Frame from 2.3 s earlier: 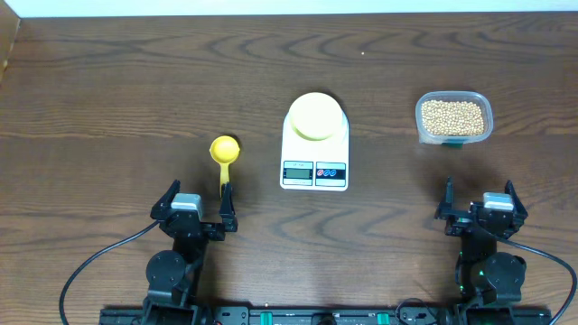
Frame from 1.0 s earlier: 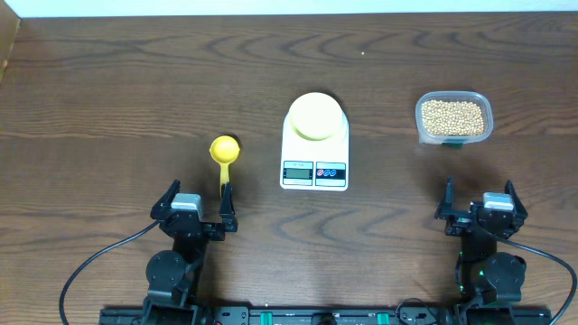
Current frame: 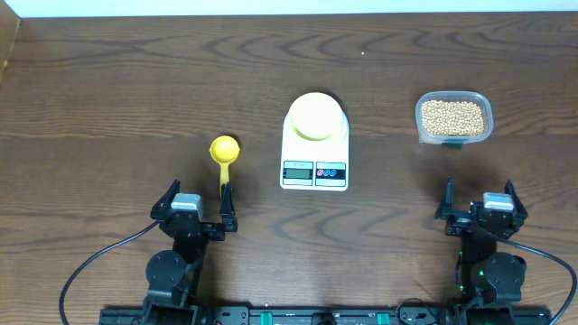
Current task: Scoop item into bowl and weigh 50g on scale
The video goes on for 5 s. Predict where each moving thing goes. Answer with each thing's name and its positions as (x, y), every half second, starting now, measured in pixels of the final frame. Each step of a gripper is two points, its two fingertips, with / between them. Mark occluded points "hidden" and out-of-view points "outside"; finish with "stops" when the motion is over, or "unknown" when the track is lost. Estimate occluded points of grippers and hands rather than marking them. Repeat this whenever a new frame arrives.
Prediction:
robot's left gripper: (180, 182)/(228, 185) (180, 182)/(228, 185) (180, 182)/(228, 185) (180, 182)/(228, 185) (179, 183)/(227, 187) (173, 172)/(223, 175) (172, 151)/(223, 153) (149, 141)/(199, 134) (168, 147)/(212, 140) (178, 153)/(218, 146) (177, 148)/(218, 142)

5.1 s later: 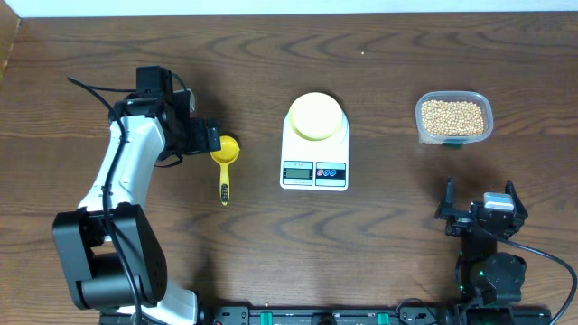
robot's left gripper: (177, 146)/(218, 141) (184, 147)/(224, 143) (187, 149)/(225, 146) (189, 153)/(227, 149) (189, 153)/(227, 149) (189, 153)/(227, 149) (189, 153)/(227, 149) (189, 153)/(227, 149) (190, 153)/(227, 149) (195, 152)/(222, 149) (198, 152)/(219, 150)

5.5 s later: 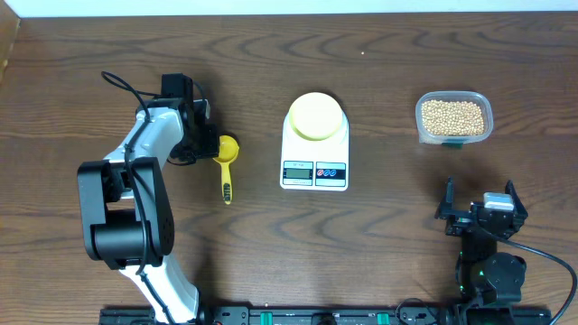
yellow measuring scoop: (225, 160) (226, 159) (227, 158) (227, 157) (228, 157) (228, 156) (228, 154) (228, 151) (228, 148) (227, 140) (227, 139)
robot's left gripper: (200, 152)/(216, 150) (203, 151)/(213, 150) (205, 151)/(211, 151) (207, 151)/(209, 151) (207, 151)/(209, 151) (207, 150)/(209, 149) (207, 148)/(209, 148) (207, 149)/(209, 149) (207, 146)/(209, 145) (205, 140)/(206, 140) (202, 135)/(204, 135)

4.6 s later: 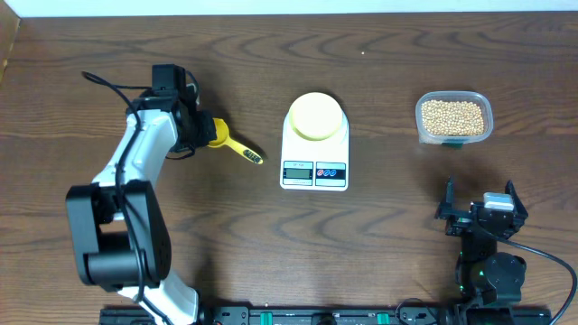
yellow measuring scoop: (227, 139) (227, 139) (227, 140) (227, 140) (227, 137) (227, 131) (226, 123) (216, 84) (212, 68) stops
robot's left gripper: (203, 136)/(205, 136) (202, 136)/(204, 135) (202, 137)/(204, 136) (202, 138)/(204, 138) (203, 134)/(204, 133) (203, 135)/(204, 135) (201, 121)/(203, 120) (189, 79)/(191, 79) (187, 69)/(189, 69) stops
robot's right gripper: (451, 178)/(505, 184) (451, 178)/(505, 184) (451, 178)/(505, 184) (451, 178)/(505, 184) (451, 178)/(505, 184) (451, 178)/(505, 184) (451, 178)/(505, 184) (451, 178)/(505, 184) (451, 178)/(505, 184) (453, 175)/(508, 182) (468, 168)/(525, 178)

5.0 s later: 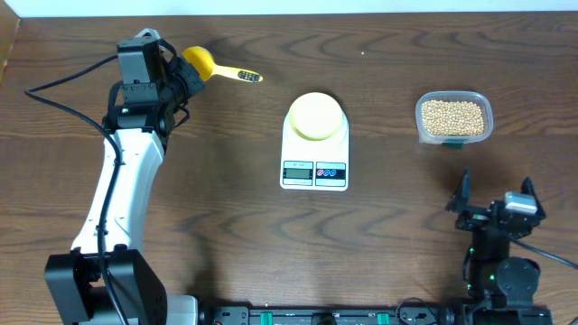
yellow measuring scoop: (212, 67) (212, 67) (212, 66) (212, 66) (211, 64) (213, 62) (215, 61) (223, 56) (238, 51) (237, 41) (235, 37)
robot's left gripper: (187, 70)/(189, 69) (187, 70)/(189, 69) (187, 70)/(189, 69) (187, 69)/(188, 68) (187, 67)/(188, 66) (189, 66)/(190, 65) (192, 66)/(193, 65) (198, 59)/(199, 58) (214, 51)/(216, 50) (214, 47)/(215, 45) (214, 47)/(215, 45)
robot's right gripper: (468, 168)/(525, 178) (463, 129)/(521, 133) (441, 63)/(493, 55) (413, 23)/(447, 17) (370, 21)/(390, 14) (335, 28)/(351, 22) (318, 33)/(334, 28) (318, 32)/(334, 28) (307, 34)/(322, 31) (279, 47)/(290, 35) (269, 48)/(280, 33)

